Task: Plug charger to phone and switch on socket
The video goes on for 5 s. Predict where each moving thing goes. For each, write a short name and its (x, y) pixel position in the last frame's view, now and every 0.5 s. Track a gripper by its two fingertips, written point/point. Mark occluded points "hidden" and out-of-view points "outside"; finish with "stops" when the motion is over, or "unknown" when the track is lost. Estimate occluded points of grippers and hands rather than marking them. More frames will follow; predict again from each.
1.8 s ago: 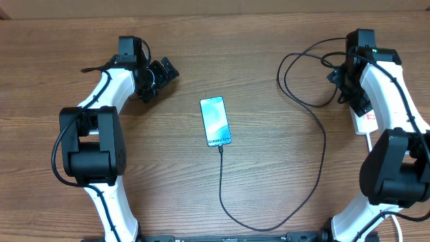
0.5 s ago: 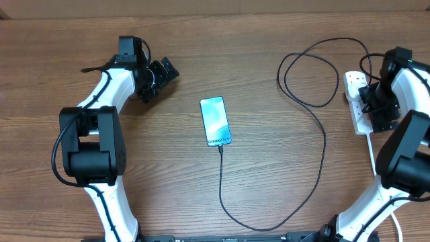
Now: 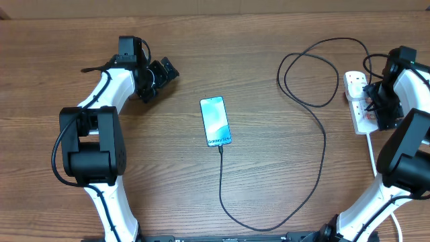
robot's right gripper: (376, 100)/(386, 127) (376, 98)/(386, 126) (375, 99)/(384, 128) (372, 104)/(381, 132) (373, 103)/(382, 131) (372, 102)/(383, 130) (372, 102)/(383, 130) (372, 102)/(384, 129) (371, 101)/(386, 128) (361, 103)/(376, 129) (359, 103)/(375, 129)

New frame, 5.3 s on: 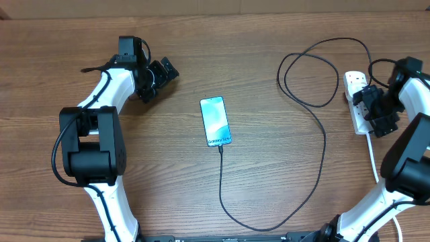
robot's left gripper: (157, 92)/(176, 74) (157, 92)/(176, 74) (157, 92)/(176, 74) (157, 92)/(176, 74) (157, 92)/(176, 74) (157, 92)/(176, 74) (157, 92)/(176, 74) (157, 92)/(176, 74) (157, 92)/(176, 74) (155, 91)/(176, 73) (146, 67)/(169, 48)
robot's right gripper: (354, 106)/(371, 132) (343, 114)/(362, 140) (300, 122)/(325, 141) (272, 124)/(299, 138) (272, 122)/(299, 136) (272, 122)/(299, 136) (271, 120)/(298, 134) (271, 119)/(297, 133) (271, 119)/(297, 133) (269, 109)/(294, 123) (268, 106)/(294, 121)

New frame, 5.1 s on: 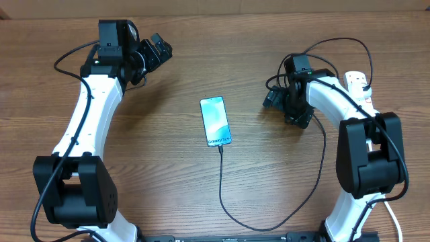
robot's left gripper: (146, 67)/(169, 48) (151, 59)/(176, 42) (151, 59)/(176, 42) (140, 59)/(166, 41) (103, 72)/(133, 50) (109, 101)/(136, 80) (115, 127)/(143, 111) (117, 148)/(145, 133) (118, 161)/(145, 147) (107, 151)/(139, 140) (109, 144)/(144, 140)

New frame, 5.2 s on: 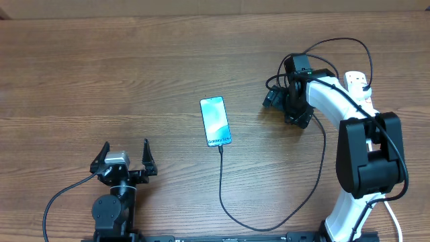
robot's right gripper: (268, 106)/(294, 121) (268, 106)/(294, 121) (268, 106)/(294, 121) (268, 106)/(294, 121) (267, 106)/(293, 121) (231, 124)/(259, 131) (213, 122)/(244, 126) (225, 99)/(258, 103) (269, 89)/(300, 97) (292, 84)/(323, 99) (283, 82)/(313, 98)

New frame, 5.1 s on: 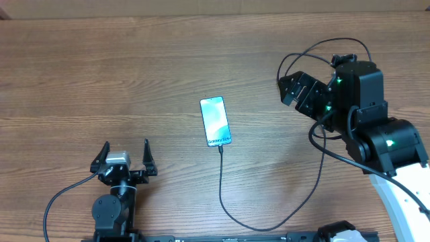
robot's right gripper: (282, 82)/(312, 98) (282, 82)/(312, 98) (284, 115)/(313, 130) (288, 145)/(316, 160) (288, 163)/(315, 177) (288, 166)/(315, 180) (291, 158)/(317, 171) (301, 146)/(327, 157) (310, 142)/(335, 152) stops

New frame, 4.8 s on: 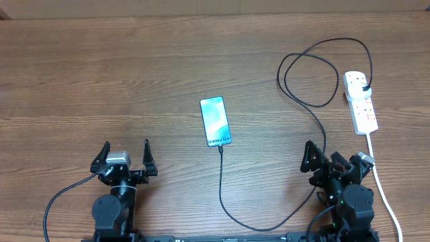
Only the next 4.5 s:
robot's right gripper: (310, 143)/(334, 154) (310, 143)/(334, 154) (313, 136)/(337, 144) (318, 129)/(341, 133) (314, 131)/(337, 137) (321, 130)/(344, 138) (312, 132)/(343, 136) (302, 137)/(339, 133) (305, 136)/(342, 133) (306, 136)/(344, 133)

